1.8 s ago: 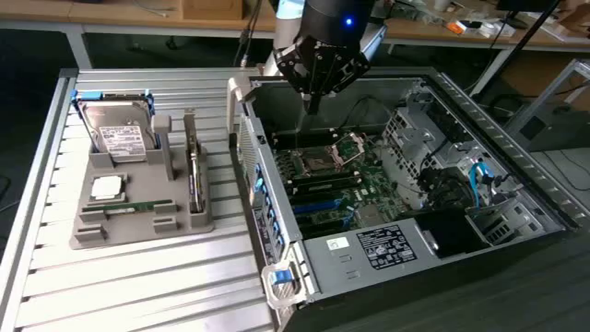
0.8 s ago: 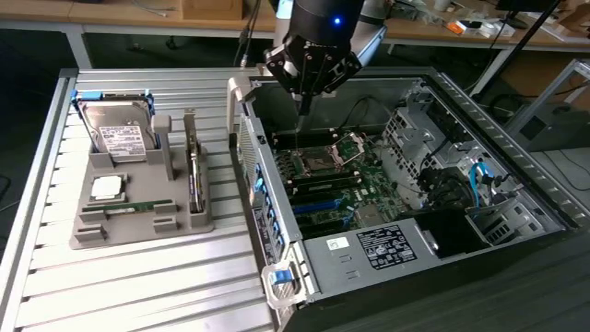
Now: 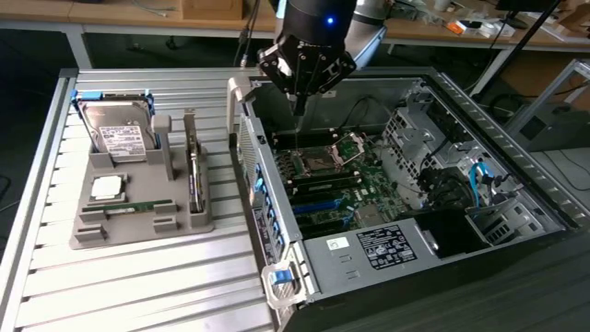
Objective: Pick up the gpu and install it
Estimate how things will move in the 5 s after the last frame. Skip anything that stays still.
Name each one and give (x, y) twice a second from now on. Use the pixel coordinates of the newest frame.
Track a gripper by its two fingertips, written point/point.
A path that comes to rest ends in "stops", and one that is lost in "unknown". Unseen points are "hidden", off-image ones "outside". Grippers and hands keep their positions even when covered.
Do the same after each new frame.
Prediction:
gripper: (296, 110)/(296, 110) (292, 111)/(292, 111) (288, 111)/(287, 111) (283, 111)/(283, 111) (279, 111)/(279, 111) (275, 111)/(275, 111) (271, 112)/(270, 112) (267, 112)/(266, 112) (263, 112)/(262, 112) (259, 112)/(258, 112) (254, 113)/(254, 113)

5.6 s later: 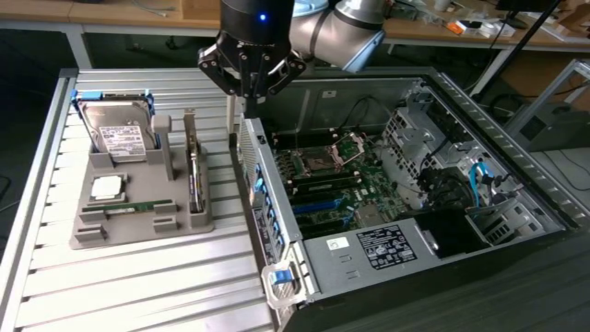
gripper: (249, 113)/(249, 113) (245, 113)/(245, 113) (240, 113)/(240, 113) (234, 114)/(233, 114) (226, 114)/(226, 114) (220, 114)/(220, 114) (214, 115)/(214, 115) (209, 115)/(209, 115) (205, 115)/(204, 115) stops

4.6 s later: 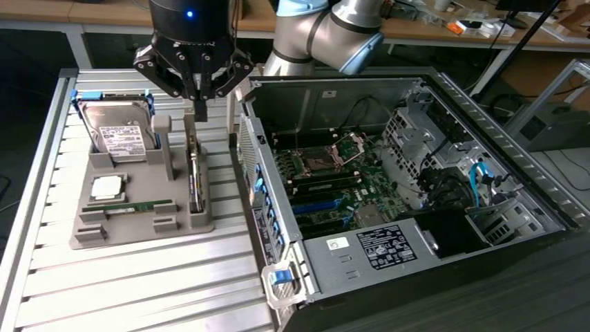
gripper: (201, 116)/(201, 116) (201, 116)/(201, 116) (201, 116)/(201, 116) (203, 116)/(199, 116) (213, 115)/(189, 115) (216, 114)/(186, 115) (216, 114)/(186, 115) (214, 115)/(184, 115) (212, 116)/(181, 117) (209, 117)/(179, 118) (206, 118)/(176, 119)

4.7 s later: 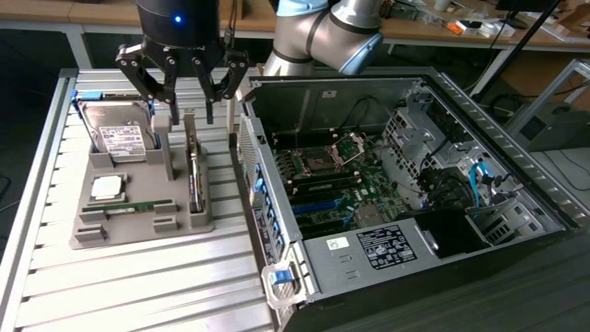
gripper: (208, 118)/(178, 118) (205, 119)/(175, 119) (202, 119)/(171, 120) (199, 119)/(168, 120) (196, 119)/(165, 120) (194, 119)/(163, 119) (191, 119)/(160, 119) stops

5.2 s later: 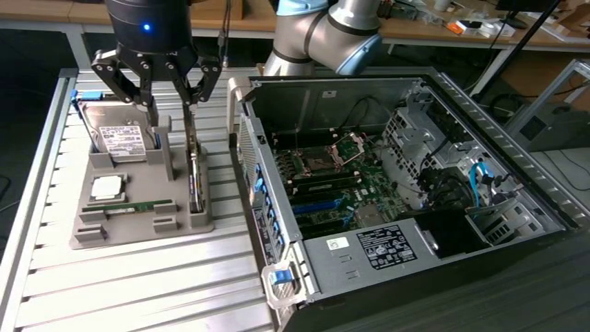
gripper: (187, 119)/(157, 120) (188, 119)/(158, 120) (191, 121)/(162, 122) (193, 123)/(164, 124) (195, 126)/(167, 127) (197, 128)/(169, 129) (198, 131)/(171, 132) (199, 132)/(172, 133) (200, 133)/(173, 134) stops

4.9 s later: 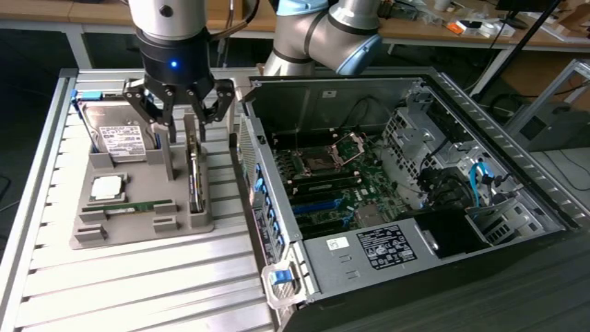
gripper: (201, 136)/(175, 137) (201, 138)/(175, 139) (202, 142)/(176, 143) (202, 145)/(176, 146) (202, 150)/(177, 151) (202, 154)/(178, 156) (203, 158)/(178, 159) (204, 162)/(180, 163) (204, 164)/(180, 166) stops

